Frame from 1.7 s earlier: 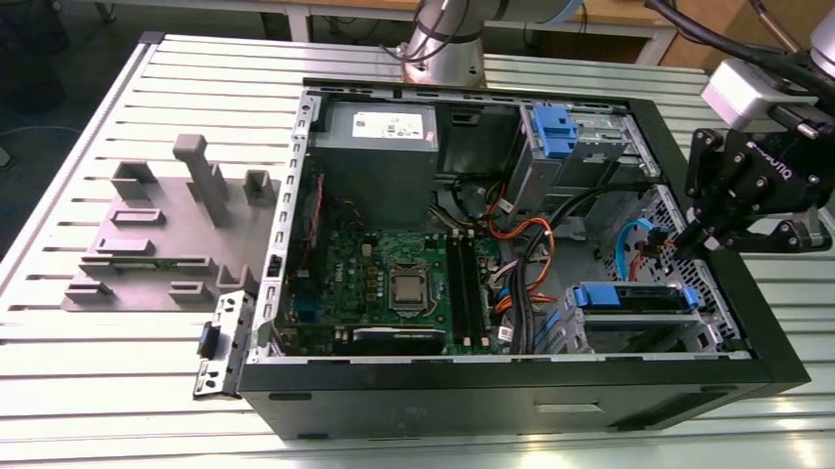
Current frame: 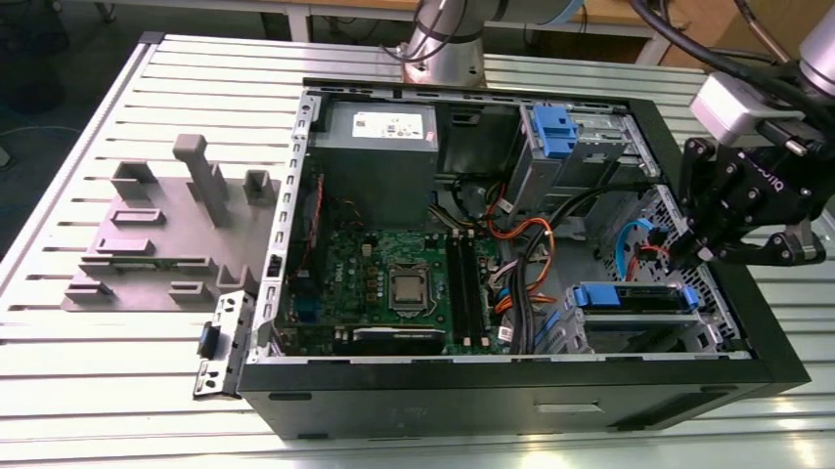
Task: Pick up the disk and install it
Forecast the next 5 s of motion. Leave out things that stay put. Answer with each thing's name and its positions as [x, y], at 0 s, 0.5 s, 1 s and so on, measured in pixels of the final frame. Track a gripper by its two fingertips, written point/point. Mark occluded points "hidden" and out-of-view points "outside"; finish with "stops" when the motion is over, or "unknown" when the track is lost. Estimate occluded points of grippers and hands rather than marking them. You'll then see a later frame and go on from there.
gripper: [681, 256]/[686, 262] [680, 257]/[684, 264] [678, 262]/[682, 268] [676, 266]/[680, 273] [675, 268]/[679, 275] [674, 269]/[678, 275] [671, 272]/[675, 278] stops

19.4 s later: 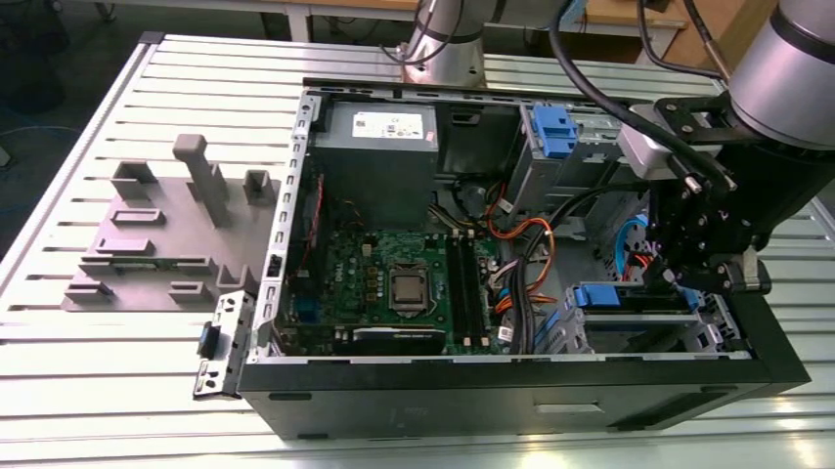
gripper: [657, 281]/[657, 282] [662, 276]/[662, 277] [667, 271]/[667, 272] [667, 271]/[667, 272] [663, 271]/[664, 272] [664, 270]/[664, 271] [668, 264]/[668, 264] [670, 259]/[670, 259] [667, 252]/[667, 253] [664, 245]/[664, 246] [662, 238]/[662, 239]

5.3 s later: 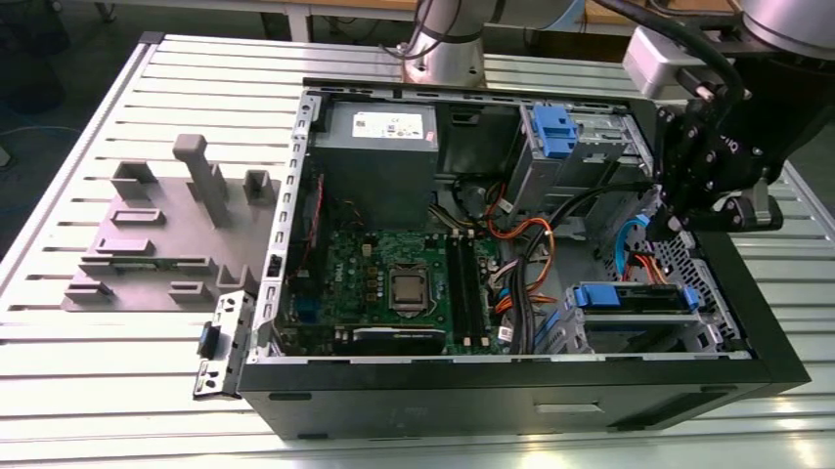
gripper: [660, 235]/[661, 235] [659, 229]/[659, 230] [657, 226]/[657, 226] [657, 225]/[657, 226] [657, 225]/[657, 226] [657, 225]/[657, 226] [653, 220]/[660, 232] stops

